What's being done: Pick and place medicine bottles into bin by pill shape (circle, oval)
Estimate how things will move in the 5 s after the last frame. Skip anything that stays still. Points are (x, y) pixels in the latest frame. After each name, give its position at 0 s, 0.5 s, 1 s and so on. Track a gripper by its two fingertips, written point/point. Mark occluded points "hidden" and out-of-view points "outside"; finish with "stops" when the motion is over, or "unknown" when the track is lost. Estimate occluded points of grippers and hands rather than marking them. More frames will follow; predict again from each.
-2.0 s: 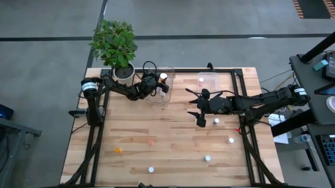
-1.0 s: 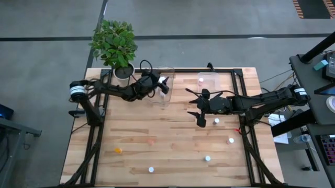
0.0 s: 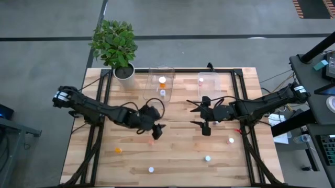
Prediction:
pink medicine bottle: (151, 142) hidden hidden hidden hidden (166, 127) (181, 127) (182, 127) (183, 126) (184, 122) (184, 115)
robot's left gripper: (161, 118)/(165, 125) (148, 135)/(153, 141) (147, 138)/(152, 145) (148, 139)/(151, 143) (149, 138)/(151, 141) (169, 126)/(170, 130) (177, 126)/(177, 130) (179, 124)/(179, 127) (179, 124)/(179, 127) (179, 121)/(180, 127) (174, 117)/(175, 127)
robot's right gripper: (190, 121)/(190, 112) (190, 121)/(190, 112) (190, 121)/(190, 112) (190, 121)/(190, 112) (190, 121)/(190, 112) (189, 123)/(189, 114) (192, 131)/(189, 121) (187, 132)/(184, 121) (186, 130)/(184, 123) (185, 128)/(184, 123) (183, 124)/(182, 120)

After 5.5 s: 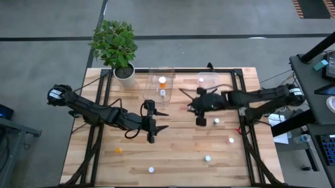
pink medicine bottle: (185, 108) hidden hidden hidden hidden (209, 87) (209, 87) (209, 87) (209, 87) (209, 87) hidden
robot's right gripper: (188, 109)/(188, 105) (202, 88)/(203, 85) (211, 86)/(211, 83) (213, 83)/(214, 80) (211, 86)/(212, 83) (211, 87)/(211, 85) (210, 88)/(210, 86) (210, 88)/(210, 84) (209, 85)/(210, 80) (198, 85)/(199, 80) (193, 102)/(193, 97)

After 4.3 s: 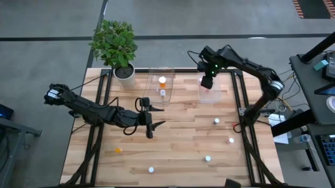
slim orange medicine bottle: (118, 150) (118, 150) (118, 150) (118, 150) (118, 150) hidden hidden hidden hidden hidden (143, 139)
robot's left gripper: (164, 111)/(165, 120) (164, 112)/(166, 121) (161, 121)/(163, 128) (160, 141)/(164, 145) (140, 154)/(147, 158) (120, 150)/(125, 156) (115, 148)/(121, 154) (114, 147)/(120, 153) (115, 149)/(120, 154) (117, 150)/(119, 152) (131, 148)/(133, 150)
robot's right gripper: (203, 82)/(205, 77) (195, 97)/(195, 92) (192, 104)/(192, 99) stops

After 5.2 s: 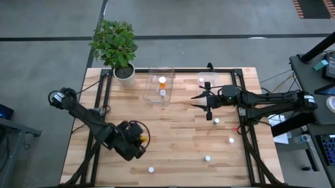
slim orange medicine bottle: (143, 139) (165, 131) (173, 120) (174, 119) (173, 119) (173, 114) (173, 114) (173, 115) (178, 107) (189, 94) (199, 84)
robot's left gripper: (142, 138)/(143, 140) (163, 129)/(163, 132) (171, 119)/(171, 122) (172, 117)/(173, 120) (172, 116)/(172, 120) (171, 112)/(172, 115) (171, 112)/(172, 116) (171, 110)/(172, 117) (166, 108)/(166, 118) (160, 106)/(161, 116) (161, 108)/(161, 118)
robot's right gripper: (191, 104)/(191, 99) (191, 106)/(191, 100) (194, 118)/(192, 112) (189, 119)/(188, 113) (185, 120)/(183, 112) (178, 119)/(177, 108) (177, 117)/(176, 111) (176, 117)/(176, 112) (180, 111)/(180, 106) (191, 94)/(192, 90) (202, 87)/(203, 83)

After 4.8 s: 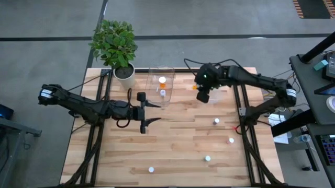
slim orange medicine bottle: (197, 86) (203, 80) hidden hidden hidden hidden hidden (204, 95) stops
robot's right gripper: (197, 89)/(199, 85) (205, 86)/(206, 82) (205, 88)/(206, 85) (205, 92)/(206, 89) (205, 96)/(206, 93) (204, 95)/(205, 92) (203, 95)/(205, 91) (201, 89)/(203, 85) (194, 93)/(195, 89) (192, 105)/(192, 102) (199, 121)/(199, 119)

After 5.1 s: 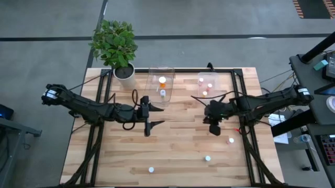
purple medicine bottle: hidden hidden hidden hidden hidden hidden hidden (183, 112) (177, 111) (172, 110) (173, 109)
robot's left gripper: (164, 111)/(165, 120) (164, 110)/(165, 119) (164, 109)/(165, 119) (164, 109)/(165, 119) (164, 110)/(165, 119) (164, 110)/(165, 119) (166, 111)/(167, 120) (171, 110)/(172, 119) (172, 108)/(173, 116) (171, 106)/(173, 114) (172, 108)/(173, 111)
robot's right gripper: (203, 122)/(203, 121) (217, 122)/(218, 121) (219, 121)/(220, 119) (215, 121)/(221, 115) (215, 123)/(219, 117) (215, 122)/(217, 119) (206, 118)/(208, 115) (185, 114)/(186, 110) (176, 113)/(176, 109) (173, 111)/(173, 107) (174, 110)/(175, 103)

